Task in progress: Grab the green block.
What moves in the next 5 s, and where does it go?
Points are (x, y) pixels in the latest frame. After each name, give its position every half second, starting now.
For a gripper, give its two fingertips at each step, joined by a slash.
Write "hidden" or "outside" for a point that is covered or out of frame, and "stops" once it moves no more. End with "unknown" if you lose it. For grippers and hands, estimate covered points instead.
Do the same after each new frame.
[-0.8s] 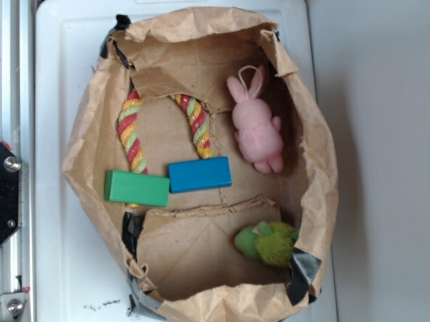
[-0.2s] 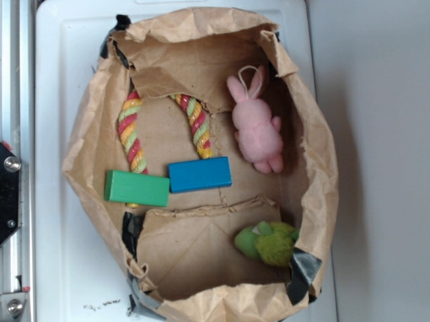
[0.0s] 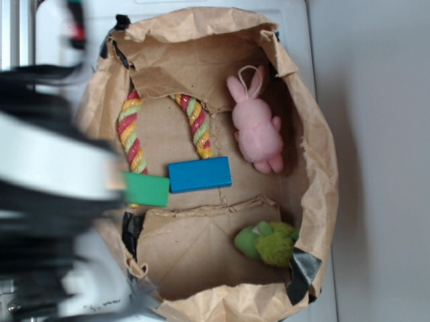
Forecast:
black robot gripper: (37, 144)/(34, 225) (126, 138)/(123, 218) (179, 138)/(175, 213) (171, 146)/(166, 216) (152, 151)/(147, 215) (148, 153)/(143, 215) (145, 157)/(140, 217) (142, 163)/(136, 221) (140, 164)/(135, 220) (140, 167)/(135, 217) (140, 172)/(136, 209)

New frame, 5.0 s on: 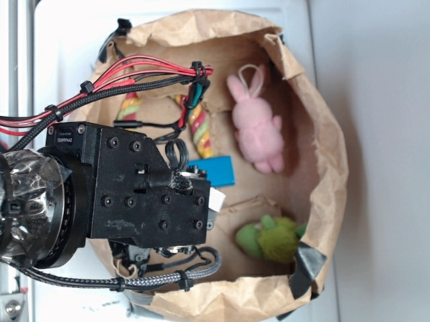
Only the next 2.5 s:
green plush toy: (271, 240) (274, 227) (276, 219) (275, 218) stops
black robot gripper: (140, 172)/(136, 209) (141, 173)/(137, 207) (142, 173)/(138, 205) (145, 174)/(141, 206) (145, 173)/(142, 209) (126, 165)/(122, 208)

